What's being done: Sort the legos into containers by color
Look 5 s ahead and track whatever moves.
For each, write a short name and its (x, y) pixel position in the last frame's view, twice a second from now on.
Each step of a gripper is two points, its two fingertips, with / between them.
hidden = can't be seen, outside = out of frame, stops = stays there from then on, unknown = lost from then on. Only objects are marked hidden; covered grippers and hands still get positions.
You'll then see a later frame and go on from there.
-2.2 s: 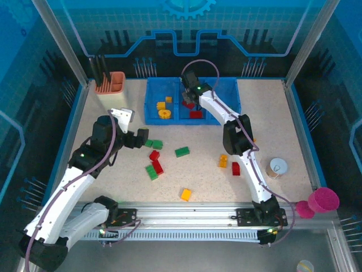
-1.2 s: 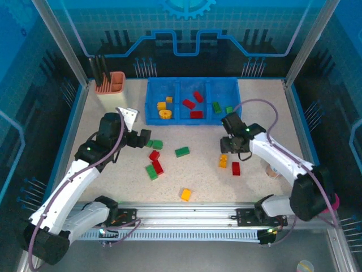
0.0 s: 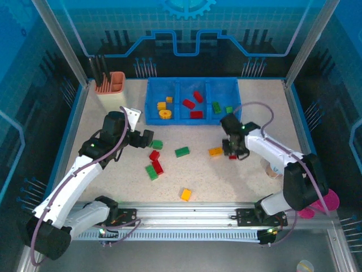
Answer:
long red lego brick: (232, 153) hidden hidden hidden (189, 100) stops
long red lego brick: (188, 104) (188, 104) (188, 104) (188, 105) (182, 112) stops
robot's left gripper: (129, 124)/(149, 132) (127, 123)/(148, 130) (127, 123)/(148, 131) (138, 123)/(156, 132) (181, 136)/(193, 149) (203, 146)/(211, 161) (211, 147)/(218, 161) (216, 153)/(218, 158) (207, 141)/(210, 146) (177, 99)/(182, 103) (158, 93)/(163, 94)
robot's right gripper: (229, 152)/(235, 152) (206, 105)/(212, 104) (186, 98)/(191, 95) (183, 100)/(190, 96) (190, 89)/(201, 83) (233, 111)/(252, 107) (244, 124)/(266, 123) (251, 121)/(272, 124) (245, 129)/(263, 133) (234, 134)/(250, 137) (229, 135)/(243, 142)

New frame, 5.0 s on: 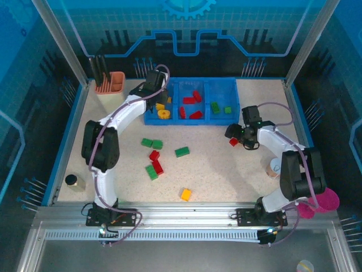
small red lego brick: (234, 142) (233, 142) (234, 143) (231, 141) (225, 136) hidden hidden (193, 105) stops
robot's left gripper: (158, 93)/(163, 94) (157, 89)/(163, 90) (155, 90)/(163, 92) (144, 76)/(155, 78) (126, 99)/(140, 102) (123, 111)/(138, 115) (123, 121)/(139, 125) (123, 122)/(140, 126) (121, 122)/(139, 127) (120, 124)/(139, 130) (118, 124)/(138, 130)
robot's right gripper: (229, 135)/(243, 142) (228, 138)/(240, 147) (231, 140)/(240, 146) (233, 141)/(238, 144) (214, 126)/(220, 126) (198, 90)/(203, 89) (190, 95)/(194, 93) (184, 102)/(196, 94) (181, 138)/(181, 120) (185, 157)/(180, 140) (184, 162)/(180, 148)

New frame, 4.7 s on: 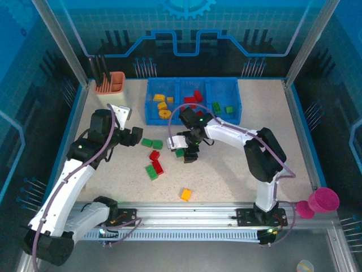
long green lego brick: (182, 152) (182, 152) (183, 152) hidden hidden hidden (219, 99) stops
rounded red lego brick: (154, 155) (154, 155) (154, 155) (154, 155) (154, 155) (154, 155) hidden hidden hidden (159, 148) hidden
robot's left gripper: (119, 124)/(138, 129) (119, 125)/(138, 130) (119, 124)/(138, 130) (120, 126)/(139, 132) (123, 129)/(141, 133) (131, 140)/(149, 143) (143, 149)/(159, 152) (149, 150)/(162, 154) (151, 153)/(160, 156) (155, 151)/(161, 153) (182, 98)/(188, 100)
robot's right gripper: (184, 160)/(180, 145) (183, 160)/(180, 147) (184, 156)/(184, 151) (214, 106)/(217, 102) (223, 94)/(227, 92) (219, 94)/(224, 90) (217, 98)/(226, 92) (218, 87)/(229, 81) (220, 87)/(231, 81) (227, 92)/(238, 86) (223, 109)/(235, 102)

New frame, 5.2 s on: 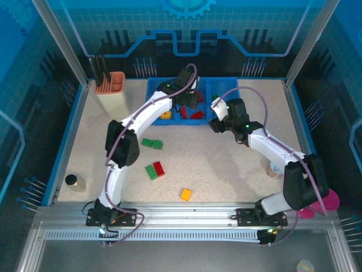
long red lego brick: (158, 168) (158, 168) (158, 168) (158, 168) (160, 168) (163, 168) (166, 167) (169, 166) (172, 163) hidden (182, 155)
long green lego brick: (152, 172) (152, 172) (152, 172) (152, 172) (153, 172) (156, 171) (158, 170) (161, 169) (165, 167) (158, 173) (157, 175)
robot's left gripper: (188, 98)/(194, 100) (192, 96)/(197, 97) (188, 97)/(197, 99) (172, 61)/(188, 67) (117, 93)/(138, 98) (101, 97)/(124, 101) (101, 97)/(124, 101) (104, 97)/(127, 102) (107, 98)/(130, 102) (110, 98)/(133, 102) (112, 98)/(134, 101)
robot's right gripper: (212, 121)/(223, 112) (199, 157)/(210, 146) (190, 169)/(201, 157) (168, 162)/(178, 152) (153, 169)/(164, 162) (154, 170)/(163, 165) (159, 170)/(167, 165) (166, 168)/(177, 162) (170, 165)/(176, 162) (178, 160)/(184, 156) (183, 160)/(188, 157)

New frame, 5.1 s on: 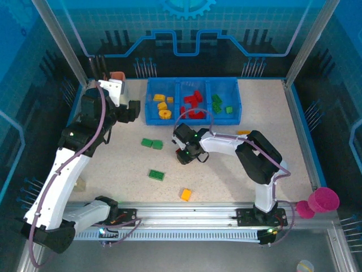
long red lego brick: (182, 155) (189, 125) (192, 106) (189, 105) stops
robot's left gripper: (113, 98)/(135, 101) (113, 99)/(135, 104) (109, 116)/(134, 119) (109, 119)/(133, 121) (111, 114)/(135, 117) (113, 114)/(137, 118) (114, 116)/(137, 120) stops
robot's right gripper: (183, 160)/(188, 157) (194, 122)/(199, 119) (189, 104)/(194, 101) (189, 104)/(197, 99) (176, 121)/(183, 111) (167, 171)/(171, 160) (156, 183)/(159, 170) (155, 182)/(158, 172) (172, 167)/(174, 162) (213, 121)/(218, 119) (218, 97)/(224, 95)

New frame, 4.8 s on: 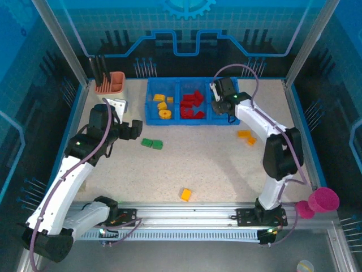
rounded green lego brick: (157, 144) (157, 144) (157, 144) (157, 144) (157, 144) (157, 144) (157, 144) (157, 145) (168, 139) (184, 131) hidden
robot's left gripper: (114, 118)/(137, 122) (113, 119)/(136, 123) (111, 116)/(135, 119) (114, 113)/(137, 116) (118, 110)/(141, 113) (114, 107)/(138, 111) (112, 108)/(136, 112) (112, 108)/(135, 111) (113, 108)/(136, 111) (115, 107)/(138, 110) (117, 107)/(139, 110)
robot's right gripper: (218, 107)/(223, 104) (219, 96)/(224, 94) (222, 98)/(227, 96) (218, 100)/(228, 97) (186, 110)/(196, 99) (163, 145)/(164, 131) (156, 148)/(157, 134) (156, 153)/(157, 141) (159, 148)/(160, 144) (198, 119)/(201, 115) (219, 105)/(222, 103)

